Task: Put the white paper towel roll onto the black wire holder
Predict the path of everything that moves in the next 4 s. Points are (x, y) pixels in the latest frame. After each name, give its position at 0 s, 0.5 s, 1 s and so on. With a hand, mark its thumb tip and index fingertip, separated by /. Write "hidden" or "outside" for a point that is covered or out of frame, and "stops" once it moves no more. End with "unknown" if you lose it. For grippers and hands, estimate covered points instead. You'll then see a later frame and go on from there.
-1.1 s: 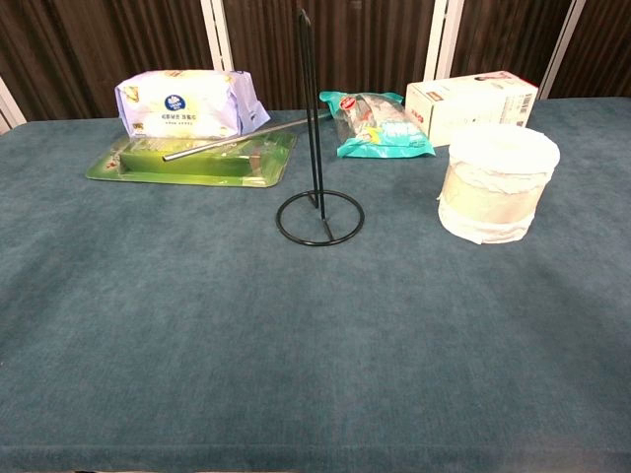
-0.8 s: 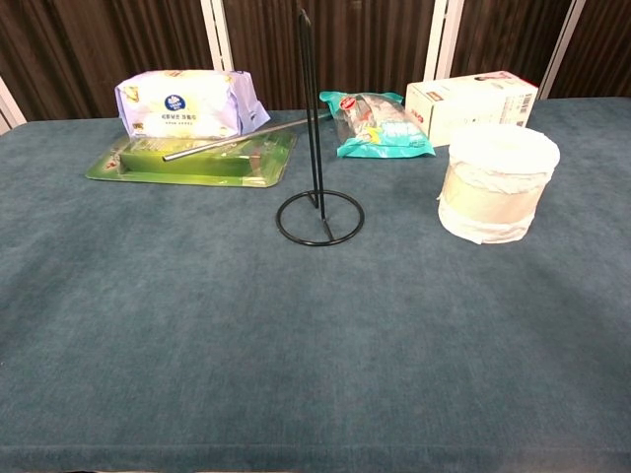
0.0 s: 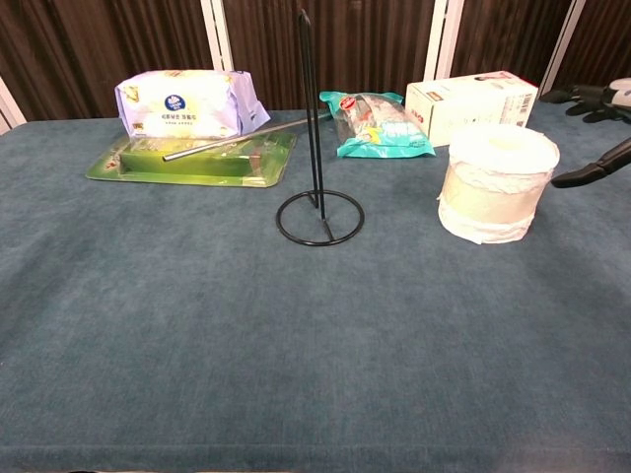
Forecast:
white paper towel roll: (496, 183) (496, 183) (495, 180) (478, 30) hidden (323, 1) (305, 4) (317, 29) (314, 182)
black robot hand: (553, 182)/(541, 98) (518, 199)/(509, 126) (499, 183)/(497, 125) outside outside outside outside (310, 5)/(315, 0) (450, 58)/(463, 0)

